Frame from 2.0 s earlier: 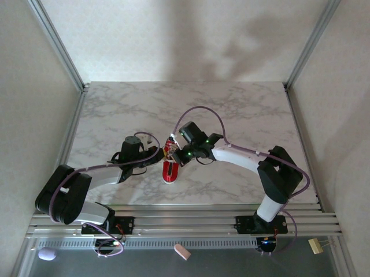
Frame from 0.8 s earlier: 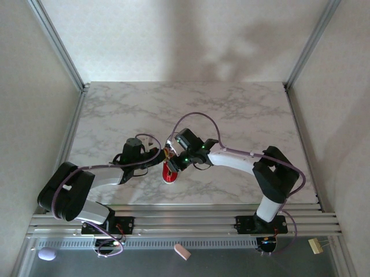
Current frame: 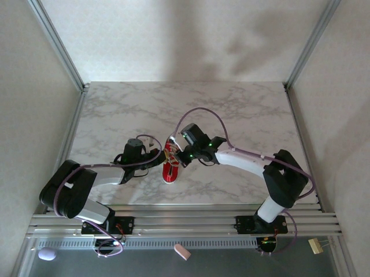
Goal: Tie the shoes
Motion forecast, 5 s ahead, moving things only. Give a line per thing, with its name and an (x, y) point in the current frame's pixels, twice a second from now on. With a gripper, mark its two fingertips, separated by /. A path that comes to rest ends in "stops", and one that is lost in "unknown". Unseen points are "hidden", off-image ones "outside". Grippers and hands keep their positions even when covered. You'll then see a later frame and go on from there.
robot's right gripper: (176, 156)/(176, 156) (175, 148)/(177, 145) (174, 165)/(175, 160) (173, 163)/(173, 159) (174, 164)/(174, 159) (174, 164)/(175, 161) (175, 160)/(175, 159) (177, 158)/(177, 157) (181, 152)/(181, 152) (187, 152)/(187, 152) (183, 162)/(184, 162)

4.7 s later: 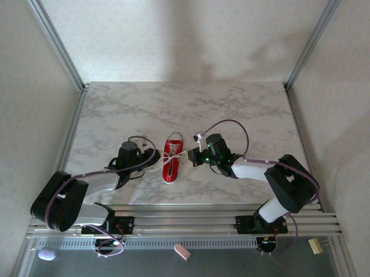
robot's right gripper: (187, 153)/(187, 153) (178, 167)/(180, 165) (176, 161)/(181, 155) (173, 165)/(178, 159) (172, 165)/(177, 160) (174, 163)/(175, 161) (176, 162)/(177, 161) (183, 165)/(183, 164) (182, 165)/(183, 165) (179, 157)/(179, 157) (179, 154)/(180, 154)

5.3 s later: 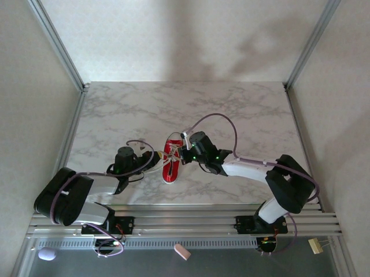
robot's right gripper: (179, 149)/(179, 149) (182, 147)/(182, 146) (185, 146)/(185, 146) (175, 157)/(176, 156) (173, 161)/(179, 155) (173, 158)/(178, 153) (173, 160)/(177, 156) (174, 161)/(177, 158) (175, 160)/(176, 159) (177, 159)/(178, 159) (183, 163)/(184, 163)

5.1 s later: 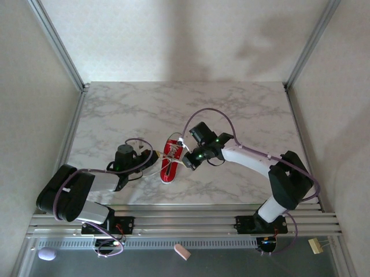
robot's right gripper: (184, 163)/(184, 163) (186, 162)/(186, 162) (166, 155)/(166, 155) (157, 161)/(158, 161) (170, 164)/(170, 164) (173, 169)/(178, 164) (167, 166)/(172, 160) (170, 165)/(174, 161) (175, 166)/(176, 165) (178, 170)/(179, 170) (181, 172)/(181, 172)

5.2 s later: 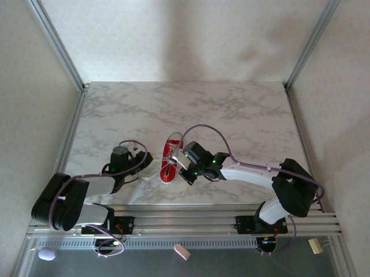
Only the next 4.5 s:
robot's left gripper: (152, 155)/(152, 155) (151, 156)/(151, 156) (151, 157)/(151, 157) (151, 157)/(151, 157) (151, 153)/(155, 151) (127, 143)/(142, 139) (102, 143)/(123, 138) (97, 143)/(119, 139) (99, 136)/(120, 133) (100, 133)/(120, 129)
robot's right gripper: (181, 173)/(181, 173) (182, 176)/(182, 176) (183, 178)/(183, 178) (183, 179)/(183, 178) (179, 181)/(181, 176) (191, 155)/(203, 147) (236, 138)/(257, 140) (241, 136)/(261, 137) stops

